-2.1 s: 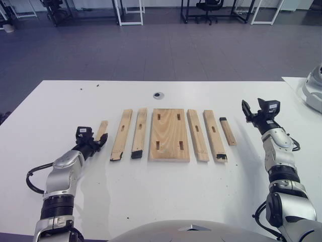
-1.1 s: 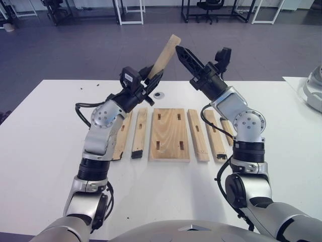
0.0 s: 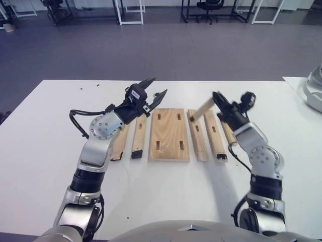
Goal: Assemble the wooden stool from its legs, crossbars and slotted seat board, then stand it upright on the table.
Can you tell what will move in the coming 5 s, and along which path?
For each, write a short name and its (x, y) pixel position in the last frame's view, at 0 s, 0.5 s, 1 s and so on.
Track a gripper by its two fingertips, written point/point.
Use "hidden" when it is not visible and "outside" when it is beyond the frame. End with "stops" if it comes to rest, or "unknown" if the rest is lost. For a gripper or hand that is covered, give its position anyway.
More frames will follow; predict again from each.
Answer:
short wooden crossbar: (205, 108) (208, 115) (207, 118) (206, 118) (206, 116) (206, 113) (205, 95) (198, 85) (183, 86) (163, 92) (133, 112)
slotted wooden leg: (198, 135) (198, 135) (201, 135) (204, 135) (204, 134) (203, 130) (196, 107) (185, 93) (170, 93) (149, 99) (118, 125)
wooden leg with torn black tape: (215, 136) (215, 136) (217, 136) (219, 136) stops
left gripper: (155, 78)/(168, 89) (138, 76)/(154, 87) (133, 77)/(150, 88) (132, 78)/(148, 90) (131, 80)/(147, 92) (133, 79)/(148, 90) (141, 74)/(153, 76) (145, 71)/(154, 68) (145, 72)/(152, 69) (136, 80)/(141, 78) (103, 112)/(107, 109)
right gripper: (213, 92)/(219, 92) (215, 101)/(221, 102) (210, 105)/(216, 106) (203, 110)/(212, 110) (197, 119)/(211, 117) (193, 128)/(207, 123) (190, 112)/(203, 105) (184, 103)/(197, 94) (173, 105)/(187, 92) (170, 113)/(182, 97) (188, 139)/(196, 125)

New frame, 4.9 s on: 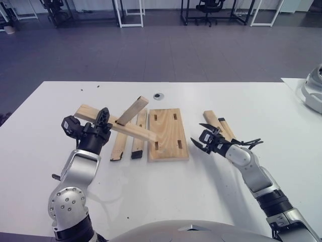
slotted wooden seat board: (167, 135) (163, 134) (160, 134) (164, 134) (174, 136) (178, 138) stops
short wooden crossbar: (132, 111) (134, 118) (149, 124) (160, 125) (177, 128) (185, 131) stops
slotted wooden leg: (118, 124) (119, 130) (126, 121) (135, 116) (150, 124) (158, 129) stops
wooden leg with black taped end: (139, 133) (139, 133) (137, 132) (138, 131) (138, 131) (138, 131) (138, 131) (138, 131) (151, 74) (166, 36) (180, 47)
left gripper: (103, 110)/(107, 107) (105, 116)/(109, 113) (117, 108)/(127, 107) (129, 105)/(143, 105) (147, 92)/(166, 92) (150, 93)/(170, 95) (140, 111)/(158, 114) (130, 129)/(145, 132) (138, 83)/(153, 88) (151, 47)/(165, 56) (163, 52)/(174, 66)
right gripper: (190, 138)/(199, 124) (182, 146)/(187, 130) (186, 136)/(192, 120) (192, 128)/(200, 112) (205, 121)/(214, 106) (211, 120)/(221, 105) (211, 122)/(221, 108) (210, 124)/(221, 111) (203, 67)/(214, 64) (197, 22)/(209, 26) (198, 18)/(209, 21)

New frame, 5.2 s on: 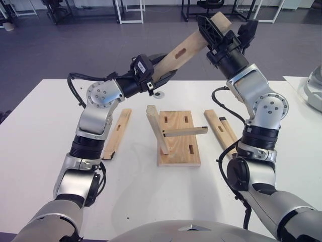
slotted wooden seat board: (178, 138) (178, 138) (179, 137) (181, 137) (182, 135) (182, 131) (182, 129) (182, 129) (181, 127) (180, 137) (180, 146)
short wooden crossbar: (185, 132) (185, 132) (189, 130) (194, 128) (195, 125) (194, 123) (193, 121) (193, 121) (192, 120) (180, 133) (170, 137)
slotted wooden leg: (158, 129) (158, 129) (163, 129) (169, 129) (172, 127) (171, 123) (170, 120) (170, 120) (169, 119) (155, 123) (152, 121)
wooden leg with black taped end: (185, 51) (229, 120) (226, 120) (223, 120) (218, 117) (218, 116) (217, 115) (217, 114) (217, 114) (204, 134) (186, 144)
left gripper: (168, 54)/(178, 70) (129, 108)/(146, 123) (139, 116)/(154, 131) (149, 124)/(163, 140) (155, 125)/(169, 141) (149, 117)/(166, 131) (146, 89)/(167, 102) (147, 31)/(174, 46) (160, 54)/(182, 66) (131, 88)/(145, 105) (117, 113)/(125, 133)
right gripper: (198, 16)/(209, 19) (244, 102)/(252, 104) (235, 101)/(244, 102) (225, 100)/(237, 100) (212, 100)/(228, 100) (201, 118)/(219, 111) (216, 102)/(237, 95) (271, 37)/(299, 36) (229, 52)/(242, 51) (203, 96)/(210, 83) (186, 130)/(192, 107)

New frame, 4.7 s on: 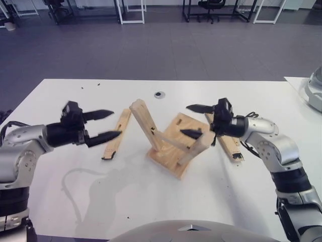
slotted wooden seat board: (180, 144) (180, 147) (181, 150) (181, 153) (179, 151) (177, 149) (175, 147) stops
short wooden crossbar: (172, 141) (168, 134) (164, 126) (160, 118) (165, 114) (170, 109) (175, 104) stops
slotted wooden leg: (146, 125) (155, 117) (164, 110) (172, 102) (166, 102) (160, 101) (154, 101) stops
wooden leg with black taped end: (196, 148) (178, 141) (161, 134) (143, 127) (160, 118) (178, 109) (195, 100) stops
short wooden crossbar with black tape: (229, 131) (229, 131) (229, 131) (229, 131) (229, 131) (229, 131) (229, 131) (229, 131) (229, 131) (228, 132) (220, 54)
left gripper: (114, 112)/(122, 132) (119, 114)/(126, 134) (124, 115)/(130, 136) (129, 117)/(134, 138) (130, 114)/(138, 134) (132, 111)/(142, 129) (133, 108)/(146, 125) (127, 99)/(143, 114) (121, 90)/(139, 103) (115, 81)/(136, 92) (141, 23)/(159, 23)
right gripper: (180, 131)/(186, 107) (190, 130)/(197, 107) (200, 129)/(208, 108) (210, 128)/(219, 108) (214, 127)/(227, 112) (219, 125)/(234, 115) (223, 124)/(242, 119) (224, 128)/(239, 123) (225, 131)/(237, 128) (225, 135)/(234, 132) (219, 64)/(230, 56)

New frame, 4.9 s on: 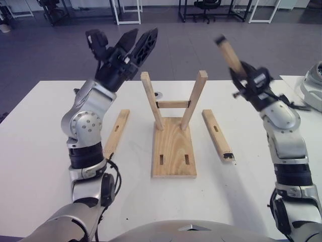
short wooden crossbar with black tape: (232, 58) (172, 34) (171, 35) (137, 75) (104, 116) (104, 116) (104, 117) (104, 118) (104, 117) (104, 117) (119, 38)
slotted wooden leg: (116, 134) (117, 134) (117, 134) (117, 134) (117, 134) (114, 134) (110, 135) (108, 135) (108, 134) (108, 133) (144, 53)
left gripper: (138, 28)/(157, 28) (152, 0)/(166, 0) (154, 2)/(163, 0) (124, 53)/(131, 51) (93, 103)/(99, 102) (96, 103)/(102, 103) (99, 104)/(105, 104) (100, 110)/(107, 110) (97, 129)/(113, 131) (96, 137)/(110, 139) (124, 68)/(140, 78)
right gripper: (230, 68)/(241, 62) (173, 48)/(184, 35) (173, 49)/(183, 36) (204, 79)/(216, 70) (235, 109)/(250, 104) (233, 111)/(247, 106) (231, 111)/(244, 106) (229, 111)/(243, 105) (227, 112)/(240, 106) (227, 111)/(240, 106) (192, 25)/(205, 27)

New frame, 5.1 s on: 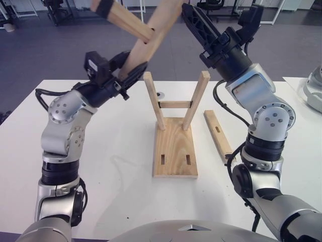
slotted wooden seat board: (175, 147) (175, 147) (175, 147) (177, 145) (185, 141) stops
short wooden crossbar: (175, 104) (175, 104) (174, 105) (175, 104) (179, 100) stops
slotted wooden leg: (154, 101) (154, 101) (153, 102) (155, 101) (161, 99) stops
wooden leg with black taped end: (196, 100) (196, 100) (194, 101) (195, 100) (198, 94) (196, 93) (196, 93) stops
short wooden crossbar with black tape: (122, 18) (158, 46) (200, 122) (205, 131) (199, 129) (196, 136) stops
slotted wooden leg: (153, 33) (185, 55) (221, 125) (225, 135) (226, 124) (222, 124) (223, 123) (224, 123) stops
wooden leg with torn black tape: (219, 136) (219, 136) (218, 136) (218, 136) (218, 136) (219, 136) (220, 135) (221, 135) (227, 115) (197, 43) (159, 6)
left gripper: (131, 51)/(148, 62) (156, 70)/(169, 84) (156, 112)/(168, 130) (139, 128)/(152, 142) (141, 127)/(154, 141) (142, 124)/(155, 139) (141, 121)/(154, 135) (140, 119)/(153, 132) (127, 71)/(144, 82) (129, 27)/(143, 31) (112, 0)/(125, 0)
right gripper: (183, 4)/(196, 7) (191, 17)/(203, 20) (227, 100)/(236, 103) (230, 111)/(239, 114) (224, 102)/(235, 102) (216, 108)/(227, 106) (217, 121)/(229, 119) (218, 134)/(231, 131) (226, 123)/(239, 117) (200, 62)/(216, 44) (189, 23)/(213, 0)

